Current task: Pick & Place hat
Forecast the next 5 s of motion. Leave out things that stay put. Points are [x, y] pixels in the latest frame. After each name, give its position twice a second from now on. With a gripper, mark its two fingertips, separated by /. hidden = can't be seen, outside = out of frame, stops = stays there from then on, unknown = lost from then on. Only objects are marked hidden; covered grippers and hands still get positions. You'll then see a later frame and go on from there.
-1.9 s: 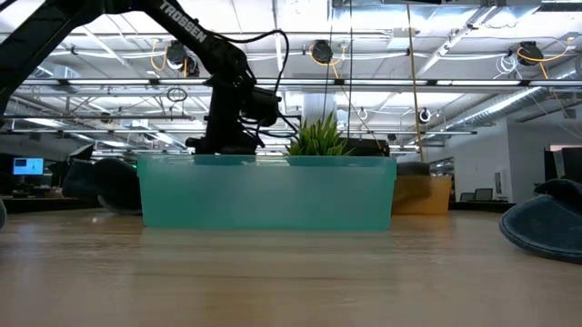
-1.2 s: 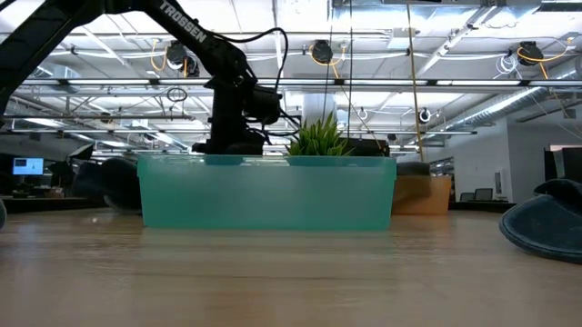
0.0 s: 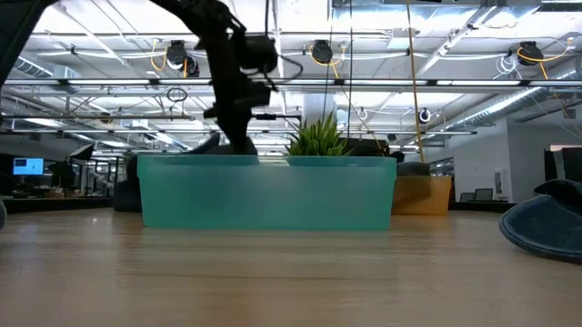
dark gray baseball cap: [205, 170] [230, 131] [230, 111] [229, 90] [224, 55] [221, 32] [217, 7] [211, 1] [209, 0] [236, 0] [264, 0]
dark blue baseball cap: [159, 182] [172, 150] [134, 168] [107, 195] stops
robot's left gripper: [241, 146]/[241, 146] [242, 92]/[242, 91] [237, 79]/[237, 79] [239, 54]/[240, 54] [230, 9]/[231, 8] outside outside outside outside outside outside
robot's right gripper: outside outside outside [383, 2]/[391, 16] [365, 9]/[369, 29] [346, 27]/[349, 39] [340, 4]/[342, 25] [316, 10]/[314, 35] [295, 9]/[293, 34] outside/[290, 16] outside/[289, 3]

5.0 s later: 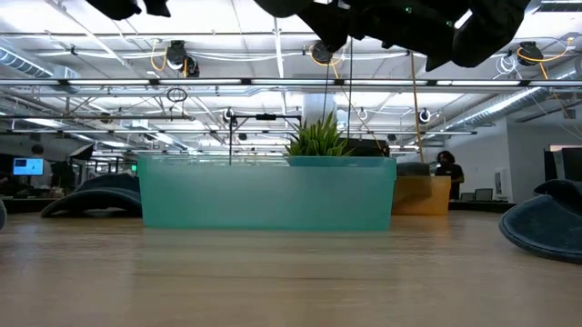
dark gray baseball cap: [264, 0] [268, 0] [295, 0] hidden hidden hidden [322, 0] [321, 0] [323, 0] [321, 0] hidden
robot's left gripper: outside outside outside [257, 5]/outside [266, 11]/outside [282, 2]/outside outside outside outside outside outside
robot's right gripper: outside/[289, 3] outside outside outside outside outside outside outside outside outside outside/[343, 4]

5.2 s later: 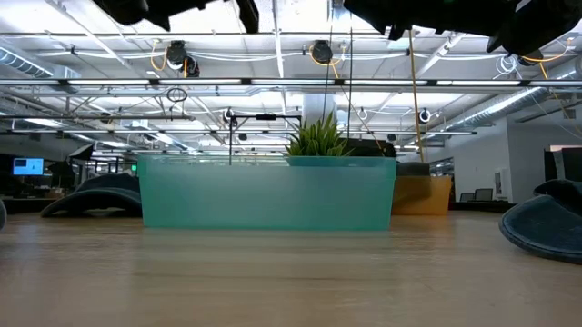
dark gray baseball cap: hidden hidden [268, 0] [260, 3] [256, 5] [258, 1] [260, 0] [260, 4] [264, 5] [286, 0] [337, 0]
robot's left gripper: outside outside outside outside outside outside outside outside outside outside [207, 1]/outside
robot's right gripper: outside/[343, 4] [337, 3]/[338, 30] outside/[335, 28] outside/[335, 31] outside/[335, 32] outside/[337, 13] outside/[308, 4] outside outside outside outside

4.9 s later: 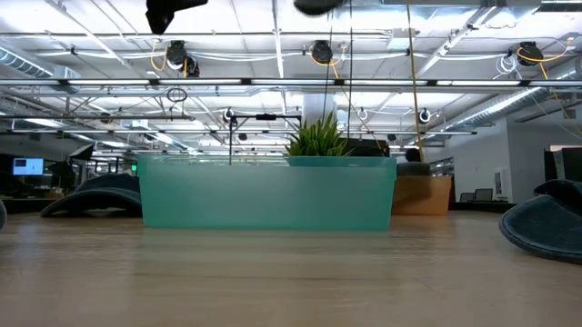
dark gray baseball cap: [327, 0] [377, 0] [405, 0] [393, 7] [385, 49] [377, 91] [361, 127] [356, 145] [361, 152] [369, 157] [375, 161]
robot's right gripper: outside outside outside outside [367, 16]/[367, 16] [356, 68]/[356, 68] [336, 92]/[336, 92] [329, 107]/[329, 107] [345, 126]/[345, 126] [362, 147]/[364, 146] [368, 106]/[375, 101]

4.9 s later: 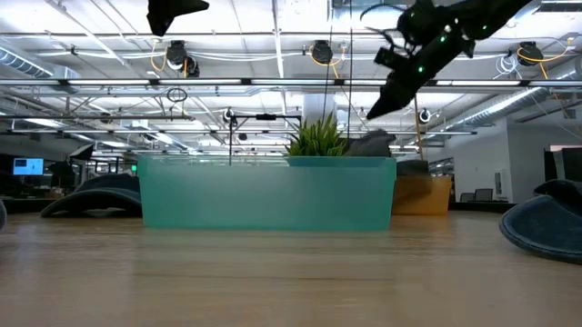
dark gray baseball cap: [375, 161] [376, 164] [377, 167] [381, 173] [388, 179] stops
robot's left gripper: [208, 6]/outside [208, 6]/outside [208, 6]/outside [208, 6]/outside [206, 4]/outside [206, 4]/outside [208, 2]/outside [208, 1]/outside outside outside outside
robot's right gripper: [368, 116]/[373, 110] [354, 102]/[361, 104] [345, 121]/[345, 121] [353, 163]/[353, 163] [381, 191]/[381, 191] [366, 156]/[369, 156] [359, 107]/[366, 111] [351, 51]/[353, 65] [360, 2]/[357, 34] outside/[356, 12] outside

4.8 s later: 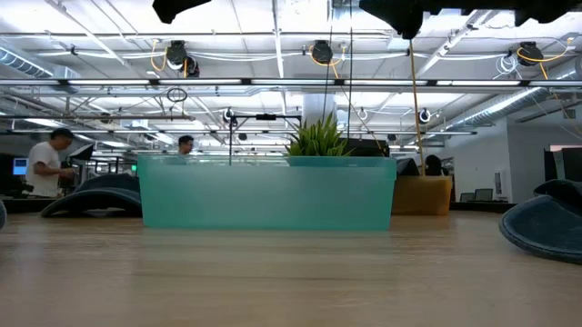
dark blue baseball cap: [566, 222] [566, 222] [566, 222] [566, 222] [566, 222] [566, 222] [566, 222] [565, 224] [567, 222] [560, 223] [544, 219]
robot's left gripper: outside outside outside [217, 1]/outside [216, 2]/outside [214, 8]/outside [212, 5]/outside [209, 11]/outside stops
robot's right gripper: outside/[358, 3] outside outside outside outside outside outside outside outside outside outside

